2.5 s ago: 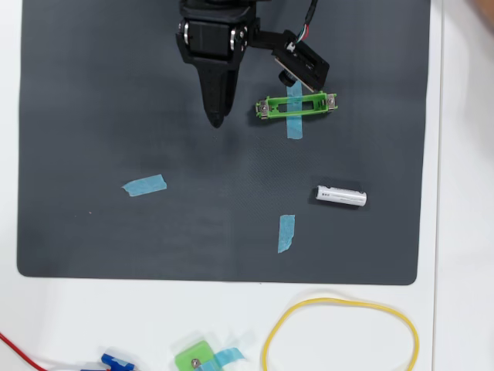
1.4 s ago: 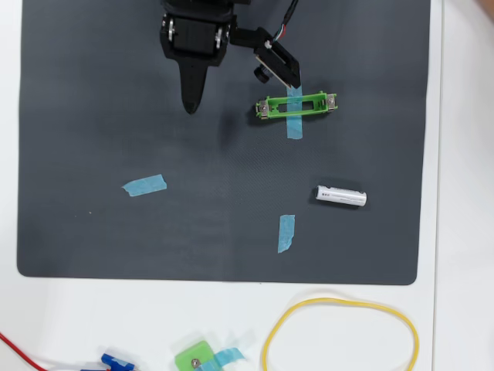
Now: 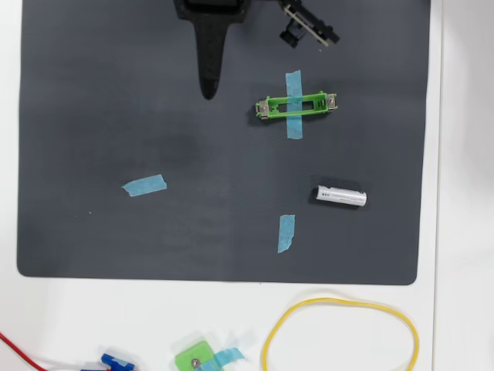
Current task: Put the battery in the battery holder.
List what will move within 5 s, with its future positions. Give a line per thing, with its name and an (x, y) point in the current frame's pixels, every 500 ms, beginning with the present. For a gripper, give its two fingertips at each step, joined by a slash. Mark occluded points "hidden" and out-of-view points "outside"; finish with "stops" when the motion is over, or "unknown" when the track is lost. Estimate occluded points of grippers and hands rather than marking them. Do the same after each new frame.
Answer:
gripper: (206, 114)/(206, 114) (241, 107)/(241, 107) (280, 120)/(280, 120) (293, 128)/(293, 128) (292, 127)/(292, 127) (282, 127)/(282, 127) (282, 127)/(282, 127) (283, 127)/(283, 127) (296, 111)/(296, 111) (327, 124)/(327, 125) (330, 141)/(330, 141)

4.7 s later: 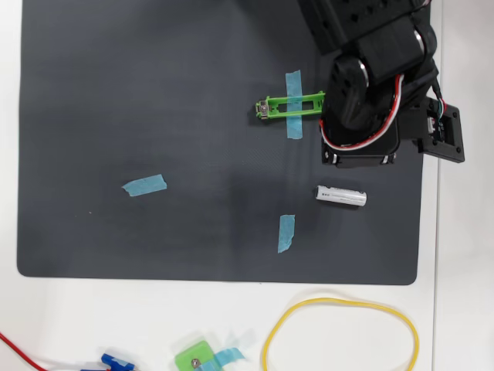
gripper: (332, 132)/(332, 132) (333, 147)/(333, 147) (338, 157)/(338, 157) (345, 161)/(345, 161) (346, 163)/(346, 180) (345, 160)/(346, 178) (337, 160)/(337, 178) (333, 158)/(333, 176) (334, 159)/(334, 177) (335, 159)/(335, 177) (333, 154)/(333, 172)

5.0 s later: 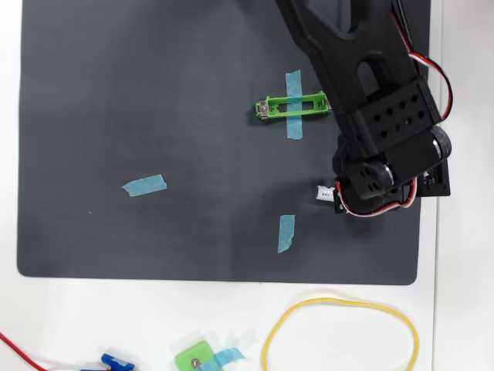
white cylindrical battery: (341, 196) (343, 189) (344, 182) (344, 181) (345, 177) (343, 171) (338, 153) (333, 139) hidden hidden hidden
gripper: (333, 154)/(333, 172) (332, 153)/(331, 171) (330, 151)/(330, 169) (326, 146)/(325, 163) (322, 144)/(322, 155) (323, 145)/(323, 150) (316, 130)/(316, 136) (311, 109)/(312, 116) (287, 114)/(288, 121) (274, 104)/(275, 111) (274, 98)/(275, 104)

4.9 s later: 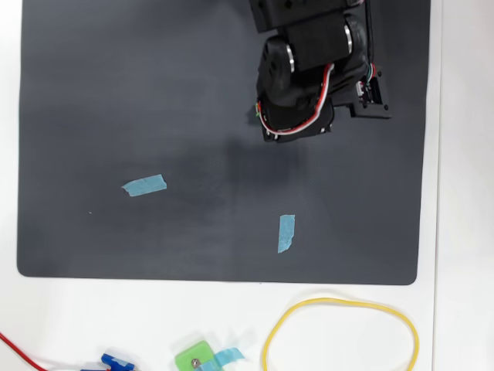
gripper: (275, 99)/(276, 106) (280, 89)/(281, 96) (279, 86)/(279, 93) (282, 83)/(283, 90) (282, 84)/(283, 90) (282, 84)/(283, 90) (282, 84)/(283, 90) (282, 83)/(283, 90) (282, 83)/(283, 90) (278, 78)/(278, 85) (277, 77)/(278, 95)

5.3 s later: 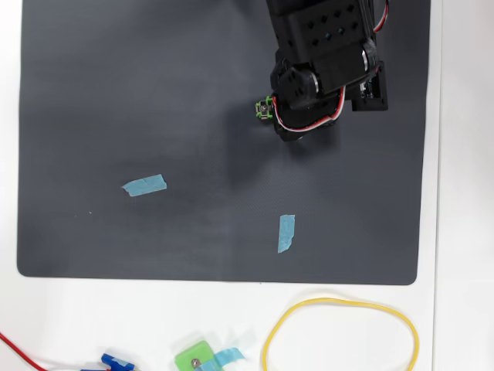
gripper: (277, 76)/(278, 107) (282, 81)/(283, 93) (292, 77)/(293, 77) (294, 76)/(294, 76) (299, 74)/(299, 74) (299, 75)/(299, 75) (300, 80)/(300, 80) (298, 81)/(298, 81) (289, 69)/(289, 69) (288, 69)/(288, 69) (293, 75)/(293, 75)

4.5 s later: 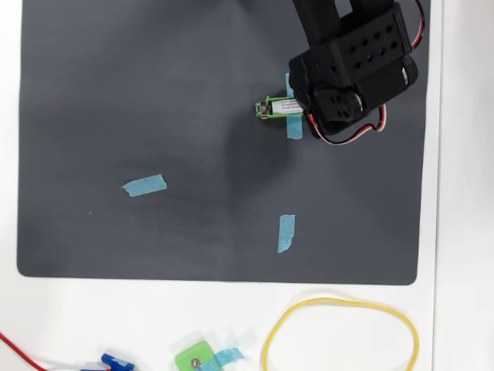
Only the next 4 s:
gripper: (288, 69)/(288, 69) (293, 75)/(293, 75) (302, 92)/(302, 92) (294, 87)/(294, 87) (271, 56)/(271, 56) (241, 51)/(241, 51) (231, 85)/(231, 85) (231, 91)/(231, 91) (231, 92)/(231, 92)

